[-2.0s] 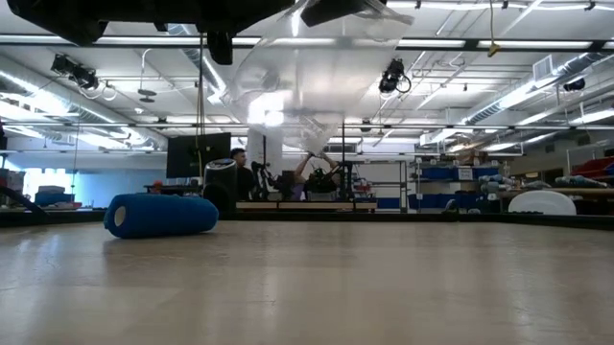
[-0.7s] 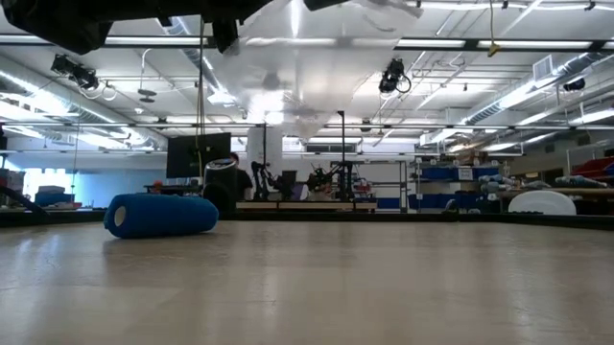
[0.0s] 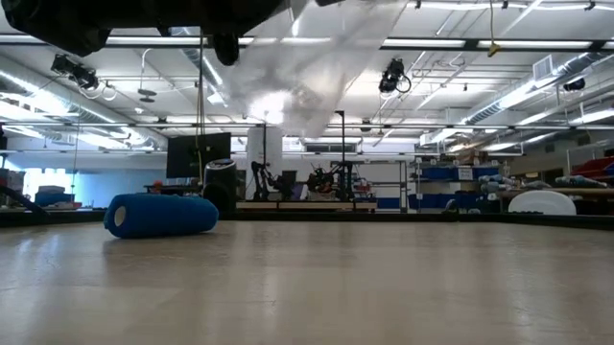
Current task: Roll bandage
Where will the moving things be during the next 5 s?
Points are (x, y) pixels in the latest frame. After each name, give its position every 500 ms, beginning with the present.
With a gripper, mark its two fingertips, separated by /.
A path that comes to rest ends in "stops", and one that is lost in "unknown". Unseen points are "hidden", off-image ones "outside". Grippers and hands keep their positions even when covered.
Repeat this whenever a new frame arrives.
clear plastic zipper bag: (309, 48) (313, 50) (317, 52) (319, 53) (319, 53) (319, 52) (340, 31) (340, 13) (290, 17) (288, 6) (329, 16)
robot's left gripper: outside (262, 17)/(262, 17) (254, 3)/(254, 3) (254, 3)/(254, 3) (254, 2)/(254, 2) (253, 1)/(253, 1) outside outside outside outside outside
robot's right gripper: outside/(317, 3) outside outside outside outside outside outside outside outside outside outside

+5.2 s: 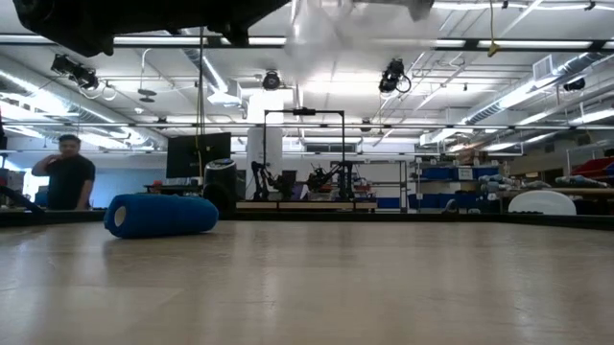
clear plastic zipper bag: (358, 25) (327, 74) (281, 104) (247, 118) (242, 118) (242, 114) (241, 112) (241, 109) (241, 106) (242, 101) (244, 97)
blue bandage roll: (160, 216) (160, 216) (160, 216) (160, 216) (160, 216) (160, 216) hidden hidden hidden (245, 12) (250, 5)
robot's left gripper: outside (287, 14)/(287, 14) (258, 34)/(258, 34) (219, 53)/(219, 53) (198, 56)/(198, 56) (197, 61)/(197, 61) (197, 63)/(197, 63) (198, 64)/(198, 64) (199, 46)/(199, 46) (199, 41)/(199, 41) (199, 38)/(199, 38)
robot's right gripper: outside outside outside (232, 22)/(233, 38) (149, 136)/(154, 124) (145, 225)/(144, 197) (152, 221)/(152, 206) (155, 145)/(153, 142) outside outside outside

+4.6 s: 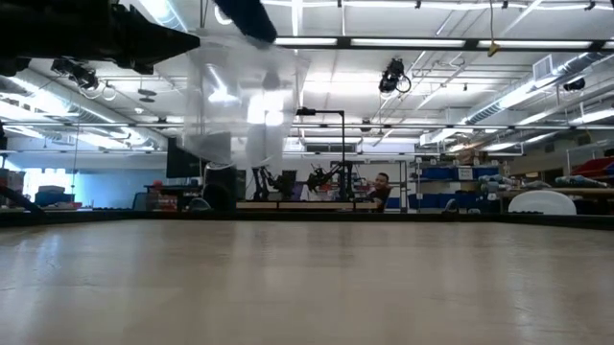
clear plastic zipper bag: (243, 100) (244, 96) (244, 93) (243, 91) (202, 100) (188, 85) (173, 61) (185, 49) (193, 37) (183, 30) (192, 44)
blue bandage roll: (245, 12) (252, 3) (246, 6) (238, 4) (231, 11) (232, 8) (233, 7) (232, 4) (232, 3) (233, 9) (240, 20)
robot's left gripper: (199, 41)/(199, 41) (199, 37)/(199, 37) (199, 36)/(199, 36) (199, 35)/(199, 35) (198, 33)/(198, 33) (196, 19)/(196, 19) (193, 4)/(193, 4) outside outside outside outside

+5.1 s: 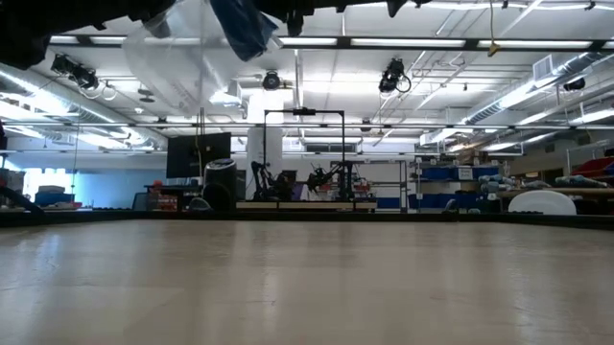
clear plastic zipper bag: (195, 48) (224, 67) (244, 67) (267, 63) (271, 45) (278, 51) (275, 50) (286, 40) (305, 67) (293, 88) (294, 122)
blue bandage roll: (242, 22) (253, 34) (267, 38) (283, 36) (284, 23) (280, 55) (274, 58) (287, 45) (312, 93) (288, 109) (284, 149)
robot's left gripper: outside outside (230, 1)/(230, 1) (252, 2)/(252, 2) (252, 0)/(252, 0) outside outside outside (254, 20)/(254, 20) (255, 21)/(255, 21) (260, 55)/(260, 55)
robot's right gripper: outside (239, 9)/(240, 14) (251, 21)/(253, 27) (270, 11)/(272, 35) outside outside/(358, 21) outside/(337, 10) outside (339, 12)/(339, 12) (354, 46)/(354, 48) (370, 33)/(372, 47)

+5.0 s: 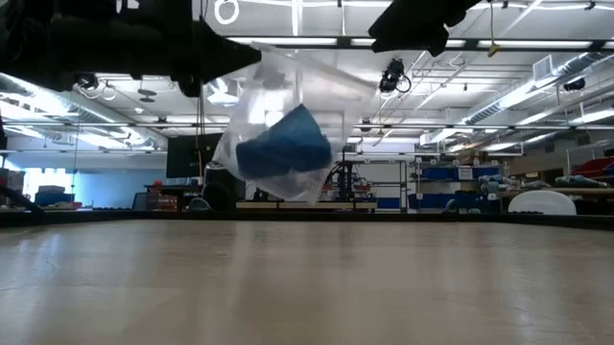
clear plastic zipper bag: (294, 122) (300, 146) (301, 146) (296, 138) (286, 129) (275, 133) (264, 137) (279, 131) (273, 124) (258, 100) (257, 97)
blue bandage roll: (284, 149) (294, 172) (295, 173) (287, 161) (264, 151) (250, 149) (236, 147) (249, 153) (246, 144) (234, 116) (231, 112)
robot's left gripper: (260, 55)/(260, 55) (269, 77)/(269, 77) (269, 78)/(269, 78) (279, 58)/(279, 58) (278, 47)/(278, 47) (279, 56)/(279, 56) (298, 40)/(298, 40) (292, 42)/(292, 42) (292, 35)/(292, 35) (294, 8)/(294, 8) (294, 7)/(294, 7)
robot's right gripper: (370, 33)/(372, 47) (348, 45)/(349, 51) (317, 79)/(317, 79) (306, 103)/(306, 103) (297, 85)/(297, 85) (299, 113)/(299, 113) (296, 137)/(296, 137) (298, 87)/(298, 87) (286, 121)/(286, 121) (279, 115)/(281, 116) (278, 103)/(282, 105)

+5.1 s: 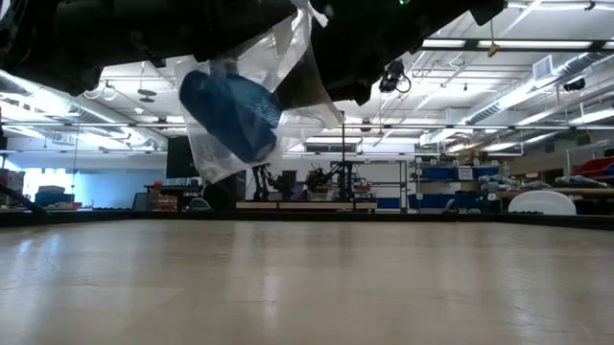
clear plastic zipper bag: (257, 98) (302, 110) (333, 140) (349, 148) (346, 156) (328, 153) (302, 159) (286, 187) (298, 213) (301, 213) (305, 214)
blue bandage roll: (231, 113) (279, 141) (318, 177) (342, 183) (340, 195) (316, 192) (284, 191) (264, 202) (277, 214) (281, 214) (286, 214)
robot's left gripper: (294, 7)/(294, 7) (292, 33)/(292, 33) (302, 67)/(302, 67) (304, 70)/(304, 70) (303, 87)/(303, 87) (302, 74)/(302, 74) (283, 87)/(283, 87) (272, 129)/(273, 129) (254, 133)/(255, 138) (243, 151)/(241, 149) (239, 141)/(236, 140)
robot's right gripper: (274, 102)/(278, 106) (323, 52)/(326, 62) (328, 18)/(332, 30) (324, 38)/(327, 50) (364, 70)/(364, 73) (369, 62)/(369, 64) (376, 36)/(376, 40) (376, 38)/(376, 44) (369, 40)/(371, 49) (280, 146)/(288, 143) (265, 196)/(271, 186)

